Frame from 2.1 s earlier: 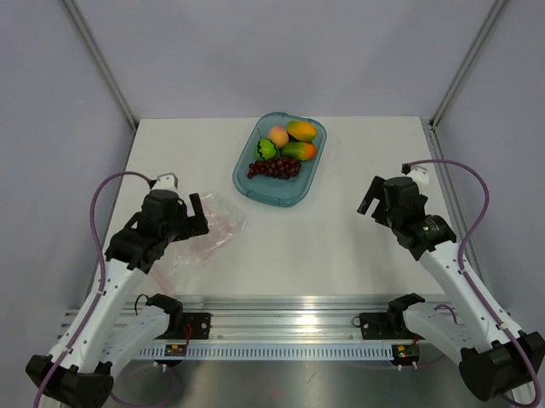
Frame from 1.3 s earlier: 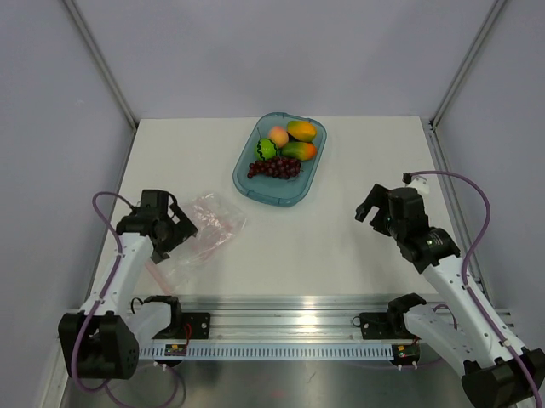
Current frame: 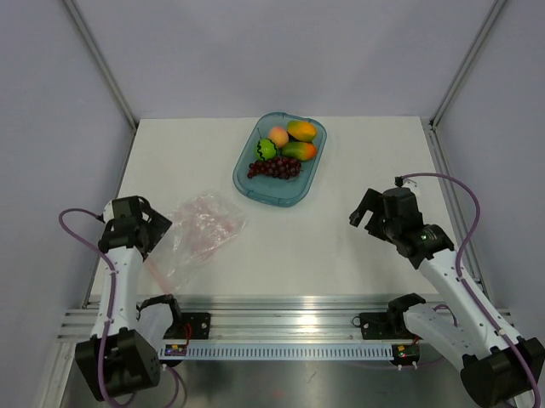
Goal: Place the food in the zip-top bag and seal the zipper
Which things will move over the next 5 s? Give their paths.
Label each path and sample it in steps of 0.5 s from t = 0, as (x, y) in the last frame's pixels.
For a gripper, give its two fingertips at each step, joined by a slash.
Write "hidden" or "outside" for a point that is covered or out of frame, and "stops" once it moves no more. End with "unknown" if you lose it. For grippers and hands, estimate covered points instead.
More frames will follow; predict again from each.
clear zip-top bag with pink zipper: (194, 239) (194, 239) (197, 234) (207, 229) (221, 226) (233, 224) (233, 223) (232, 215) (227, 209) (204, 195) (184, 190)
robot's left gripper: (146, 253)/(165, 228) (133, 266)/(147, 238) (153, 254)/(158, 243) (157, 227)/(157, 227) (184, 213)/(184, 213) (203, 208)/(203, 208) (201, 207)/(201, 207) (182, 198)/(198, 187) (179, 213)/(194, 202) (189, 214)/(189, 214) (159, 170)/(159, 170)
robot's right gripper: (352, 216)/(378, 228) (346, 210)/(373, 221) (342, 205)/(369, 215) (326, 212)/(353, 218) (255, 213)/(283, 206) (206, 235)/(229, 221) (197, 243)/(216, 231) (204, 226)/(204, 226) (207, 211)/(207, 211) (210, 213)/(210, 213) (210, 186)/(210, 186)

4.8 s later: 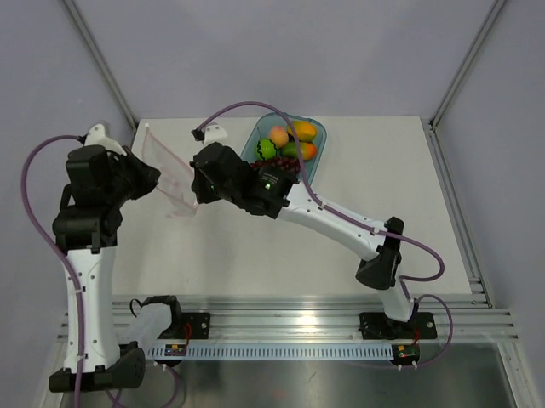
clear zip-top bag with pink zipper: (174, 176) (193, 204) (194, 223) (189, 225) (191, 220) (200, 216) (206, 211) (208, 203) (211, 198) (209, 195) (200, 189)
robot's left gripper: (158, 171)/(158, 171) (193, 209)/(193, 209) (201, 213)/(201, 213) (201, 212)/(201, 212) (202, 208)/(202, 208) (198, 213)/(207, 212) (215, 215)/(215, 215) (210, 201)/(210, 201) (219, 191)/(219, 191) (214, 191)/(214, 191) (207, 183)/(207, 183)
robot's right gripper: (194, 187)/(194, 187) (238, 208)/(238, 208) (229, 211)/(241, 210) (209, 214)/(218, 212) (217, 215)/(217, 215) (233, 208)/(233, 208) (233, 208)/(233, 208) (246, 202)/(246, 202) (241, 204)/(250, 203) (242, 184)/(262, 182) (270, 156)/(290, 158)

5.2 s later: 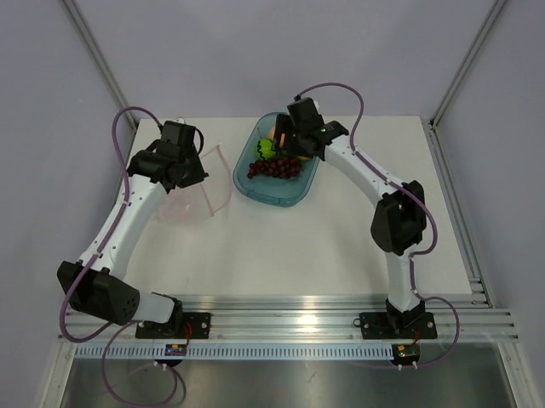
clear zip-top bag with pink zipper: (196, 187) (192, 179) (192, 180) (192, 180) (191, 177) (194, 176) (205, 172) (216, 165) (219, 164) (222, 165) (219, 157)
small green toy watermelon: (266, 150) (266, 150) (265, 150) (264, 151) (263, 150) (268, 144) (264, 130) (248, 136) (245, 150) (239, 162) (225, 159)
robot's left gripper: (200, 178)/(200, 178) (198, 169)/(198, 169) (198, 169)/(198, 169) (199, 170)/(199, 170) (202, 167)/(202, 167) (206, 163)/(206, 163) (222, 158)/(222, 158) (231, 148)/(231, 148) (235, 144)/(235, 144) (236, 143)/(236, 143) (217, 139)/(217, 139)
robot's right gripper: (273, 148)/(295, 152) (275, 131)/(297, 134) (261, 137)/(283, 137) (256, 147)/(276, 147) (257, 152)/(274, 151) (259, 141)/(279, 140) (257, 131)/(276, 131) (242, 136)/(259, 137) (239, 149)/(256, 152) (239, 152)/(261, 154) (287, 124)/(309, 127)

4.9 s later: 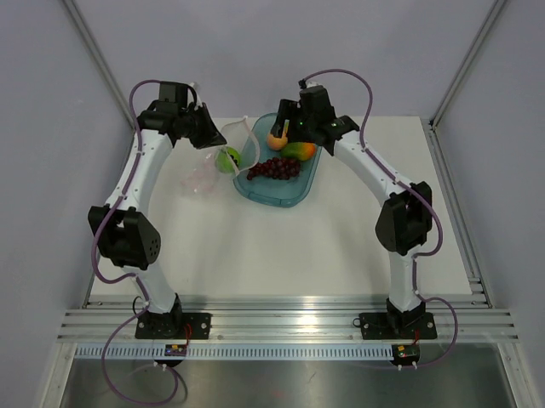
small green toy watermelon: (227, 160) (219, 158) (220, 158) (220, 158) (220, 160) (220, 158) (220, 161) (219, 162) (213, 168) (207, 171) (202, 172)
yellow-orange toy papaya: (301, 130) (301, 130) (299, 131) (296, 132) (292, 129) (271, 119) (229, 135) (230, 145) (226, 160) (221, 164) (216, 161)
robot's left gripper: (225, 141)/(225, 141) (214, 137)/(214, 137) (214, 138)/(214, 138) (215, 138)/(215, 138) (215, 141)/(215, 141) (216, 139)/(216, 139) (218, 139)/(218, 139) (220, 137)/(220, 137) (220, 136)/(220, 136) (219, 134)/(219, 134) (202, 132)/(202, 132)
robot's right gripper: (273, 132)/(295, 135) (293, 136)/(317, 133) (293, 136)/(315, 124) (293, 140)/(308, 130) (292, 139)/(306, 130) (276, 133)/(293, 125) (233, 149)/(249, 145) (223, 148)/(247, 145) (245, 148)/(266, 150) (253, 155)/(253, 155) (246, 142)/(247, 142)

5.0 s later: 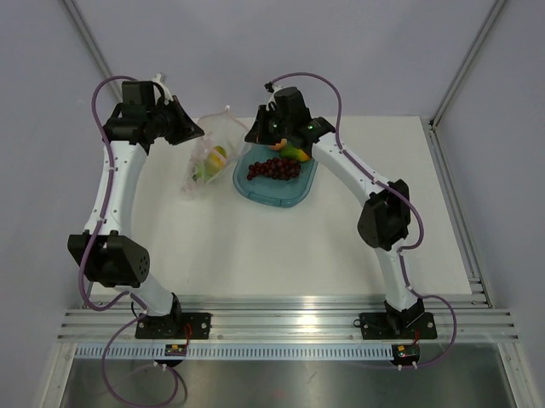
clear zip-top bag with pink zipper: (214, 152) (207, 162) (202, 161) (202, 162) (202, 163) (201, 164) (200, 165) (200, 166) (202, 166) (206, 166) (210, 165)
small green toy watermelon: (203, 172) (189, 183) (185, 183) (182, 182) (181, 181) (180, 180) (178, 179) (178, 179) (181, 180) (186, 181) (195, 182)
yellow-orange toy papaya: (216, 160) (207, 172) (203, 172) (202, 173) (202, 173) (201, 174) (199, 173) (199, 174) (202, 175) (205, 176) (213, 177)
toy peach: (276, 139) (276, 139) (276, 139) (276, 139) (276, 139) (278, 137) (268, 108) (222, 140) (221, 157) (217, 172) (219, 176)
robot's left gripper: (203, 132)/(203, 132) (195, 138)/(195, 138) (196, 141)/(196, 141) (198, 141)/(198, 141) (201, 143)/(201, 143) (202, 145)/(202, 145) (204, 148)/(204, 148) (206, 148)/(206, 148) (206, 145)/(206, 145) (206, 142)/(206, 142) (205, 140)/(205, 140)
robot's right gripper: (246, 140)/(247, 140) (259, 143)/(271, 145) (273, 130)/(295, 131) (270, 136)/(292, 134) (266, 142)/(288, 139) (268, 139)/(285, 137) (261, 109)/(280, 106) (216, 144)/(234, 135) (214, 159)/(232, 153) (229, 154)/(246, 147) (253, 152)/(273, 151)

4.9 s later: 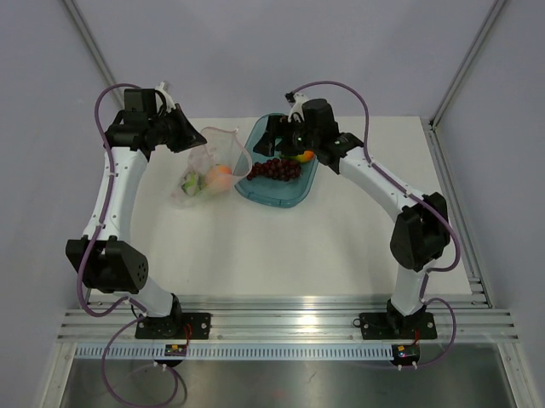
clear zip-top bag with pink zipper: (210, 167) (212, 154) (206, 162) (191, 148) (206, 165) (193, 153) (195, 157) (199, 165) (198, 167) stops
small green toy watermelon: (192, 183) (210, 180) (198, 180) (174, 175) (216, 190) (192, 192) (198, 196) (201, 198) (186, 199) (177, 200) (176, 200)
yellow-orange toy papaya: (211, 178) (223, 169) (217, 173) (198, 158) (226, 175) (201, 168) (209, 172) (214, 177) (202, 179) (195, 180) (194, 180)
toy peach: (220, 178) (214, 162) (210, 177) (187, 174) (204, 191) (189, 183) (194, 186) (200, 190) (197, 189) stops
robot's left gripper: (205, 140)/(205, 140) (202, 140)/(202, 140) (176, 133)/(176, 133) (171, 123)/(171, 123) (187, 166)/(187, 166) (163, 128)/(163, 128) (173, 153)/(173, 153) (160, 130)/(160, 130) (187, 155)/(187, 155) (184, 142)/(184, 142) (187, 143)/(187, 143)
robot's right gripper: (255, 150)/(275, 148) (230, 164)/(230, 164) (216, 152)/(216, 152) (214, 149)/(214, 149) (213, 173)/(213, 173) (206, 138)/(206, 138) (214, 159)/(214, 159) (212, 155)/(212, 155) (216, 159)/(216, 159) (225, 158)/(241, 156) (239, 142)/(259, 135)

